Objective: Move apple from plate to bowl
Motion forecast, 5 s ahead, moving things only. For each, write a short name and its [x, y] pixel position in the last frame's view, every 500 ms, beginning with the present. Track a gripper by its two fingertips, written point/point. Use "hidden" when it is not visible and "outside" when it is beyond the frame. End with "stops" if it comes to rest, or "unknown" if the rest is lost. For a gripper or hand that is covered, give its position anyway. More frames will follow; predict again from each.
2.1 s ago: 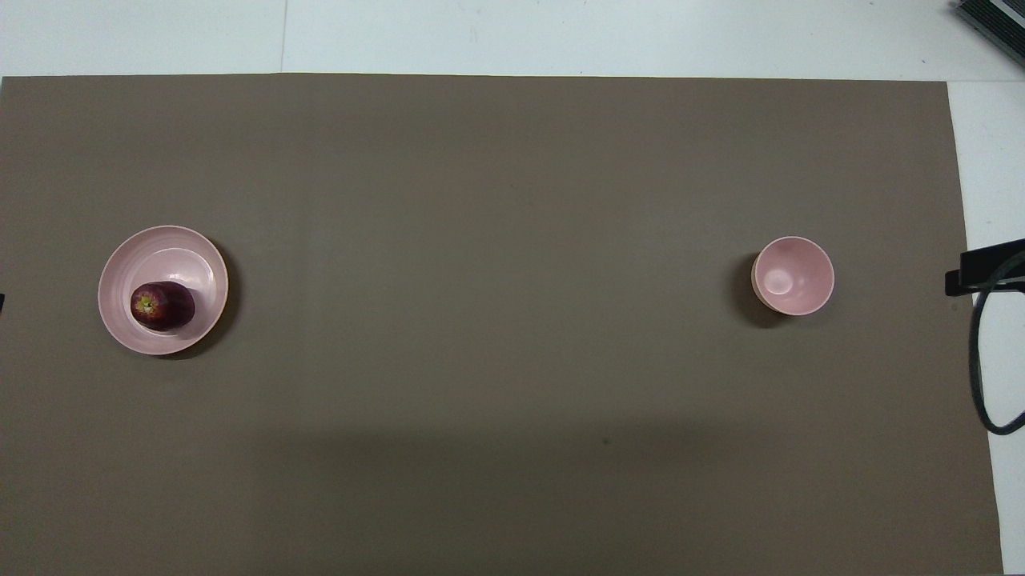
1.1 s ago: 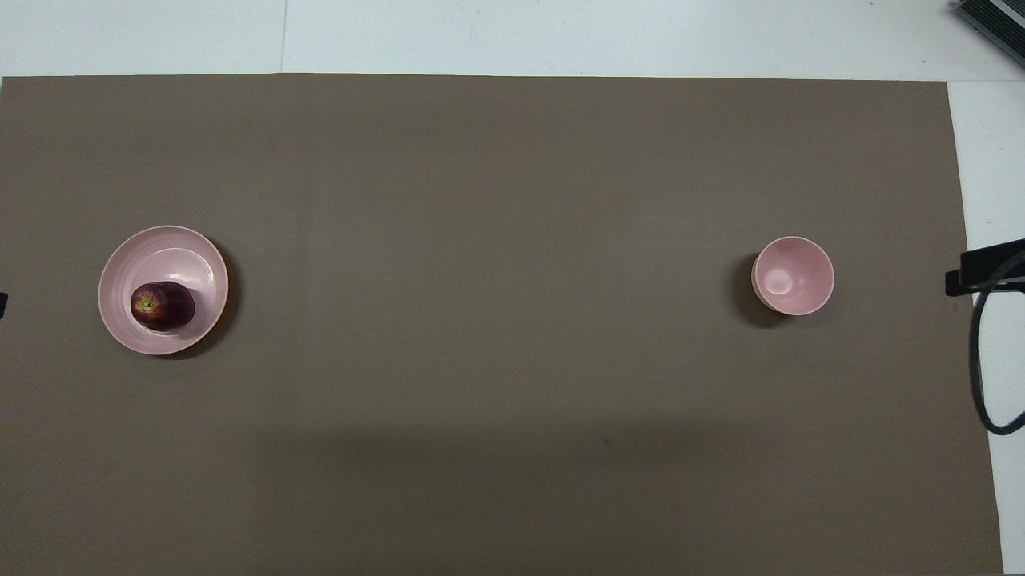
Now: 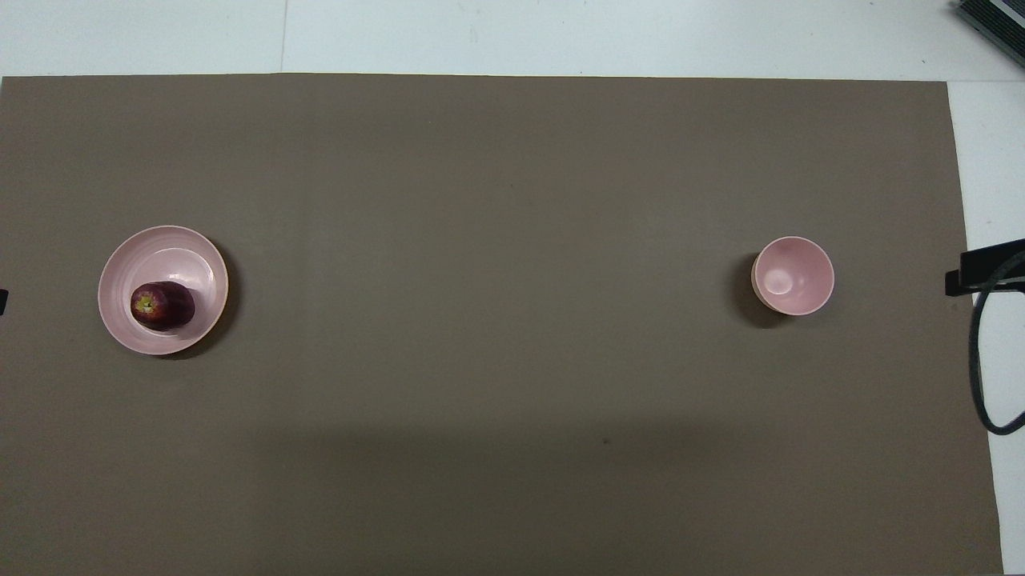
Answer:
robot's left gripper: outside [6, 310]/outside [11, 308]/outside [11, 307]/outside [9, 307]/outside [13, 295]/outside [19, 272]/outside [20, 274]/outside [12, 289]/outside [5, 285]/outside [114, 277]/[37, 273]

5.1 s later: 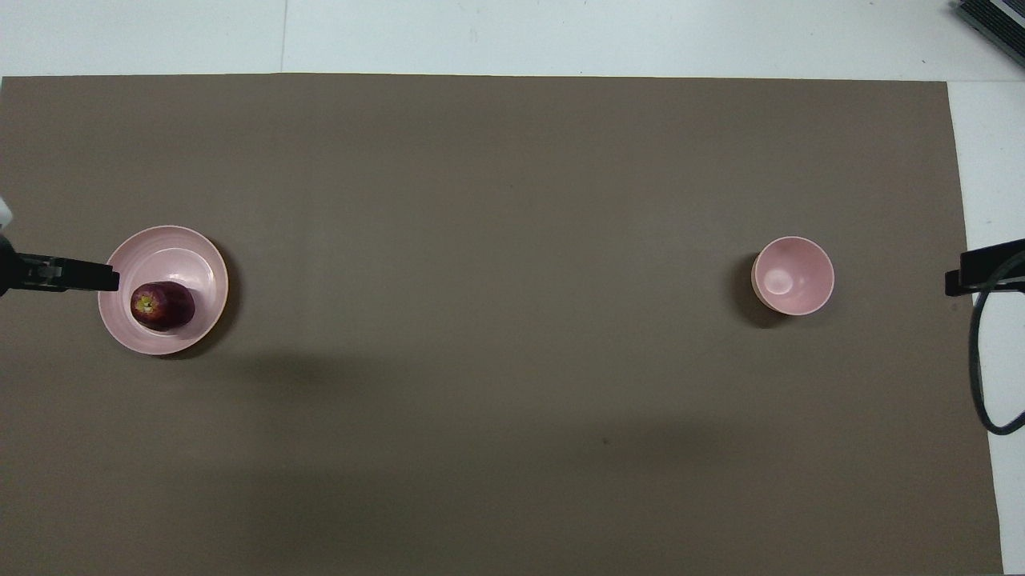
dark red apple: [162, 306] [162, 306] [162, 306] [161, 306] [158, 308] [148, 290] [145, 279] [278, 282] [473, 289] [551, 276] [584, 268]
robot's left gripper: [120, 278]/[45, 274] [158, 271]/[93, 269] [176, 283]/[114, 282] [172, 287]/[112, 287] [170, 293]/[133, 293] [158, 273]/[119, 273] [228, 258]/[187, 254] [406, 277]/[366, 273] [511, 276]/[469, 274] [566, 257]/[523, 258] [600, 256]/[555, 257]
robot's right gripper: outside/[967, 285] outside/[967, 285] outside/[967, 285] outside/[967, 285] outside/[967, 285] outside/[970, 281] [977, 277]/[893, 260] [816, 294]/[760, 248] [734, 279]/[710, 208] [650, 285]/[633, 210] [624, 283]/[611, 204]

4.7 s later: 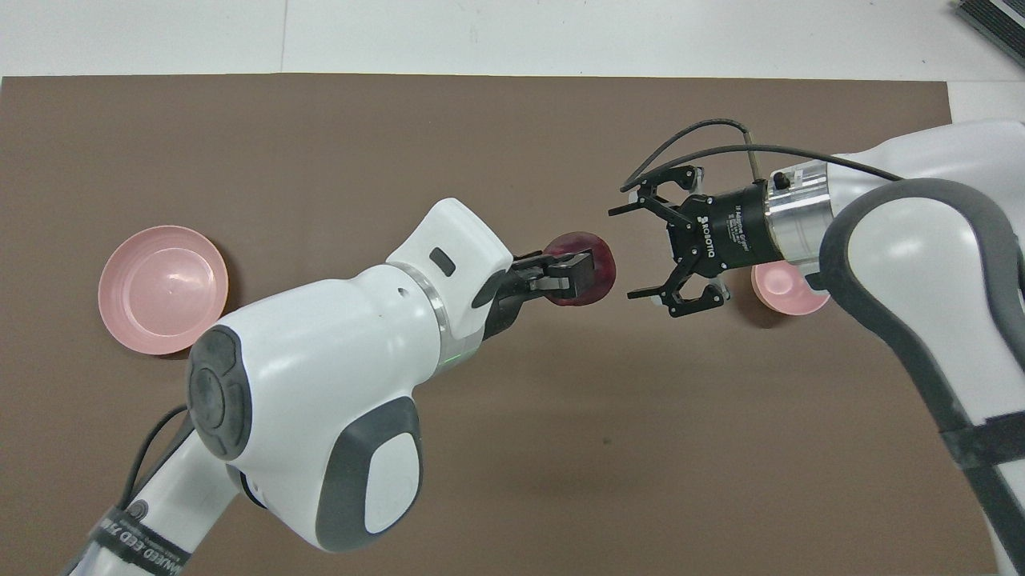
dark red apple: [578, 269] [588, 267] [587, 265] [586, 265] [591, 266] [607, 262] [676, 271] [781, 282] [812, 283] [799, 280] [796, 280]
robot's left gripper: [588, 255]/[543, 257] [600, 253]/[555, 255] [598, 251]/[552, 253] [599, 253]/[554, 255] [597, 251]/[552, 254] [604, 258]/[553, 260] [591, 268]/[521, 272] [464, 259]/[396, 259] [350, 236]/[271, 228] [140, 238]/[39, 218] [29, 290]/outside
robot's right gripper: [634, 290]/[617, 214] [622, 283]/[610, 203] [612, 291]/[598, 210] [591, 302]/[574, 220] [581, 299]/[567, 232] [595, 298]/[579, 232] [676, 297]/[654, 239] [803, 297]/[759, 270] [840, 287]/[792, 280] [833, 284]/[785, 281] [831, 283]/[784, 281]

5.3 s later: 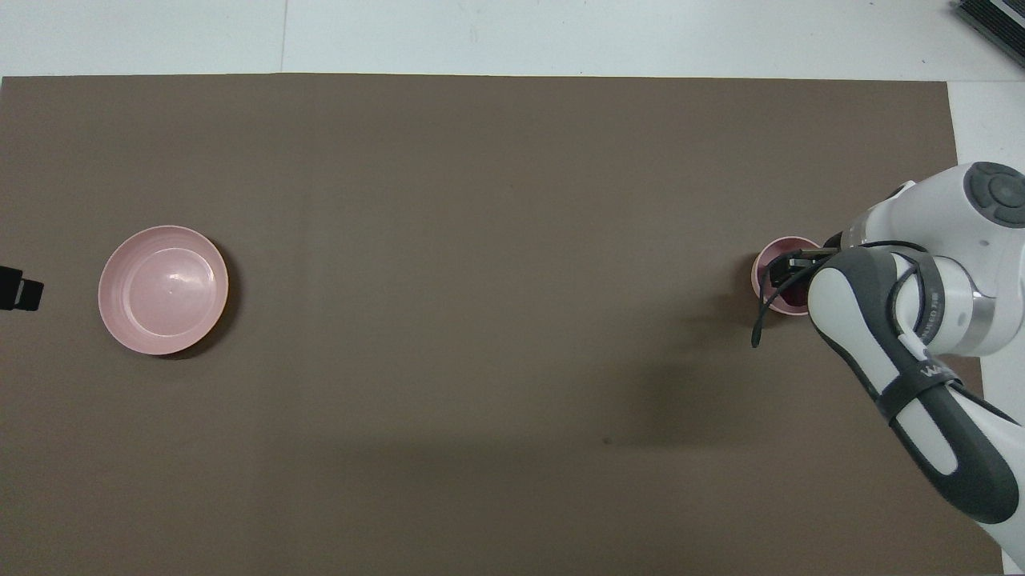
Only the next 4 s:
robot's right gripper: [824, 282]/[777, 280] [819, 284]/[773, 282] [824, 285]/[769, 283] [840, 262]/[780, 259] [903, 254]/[830, 249] [1020, 287]/[928, 279] outside/[951, 292] stops

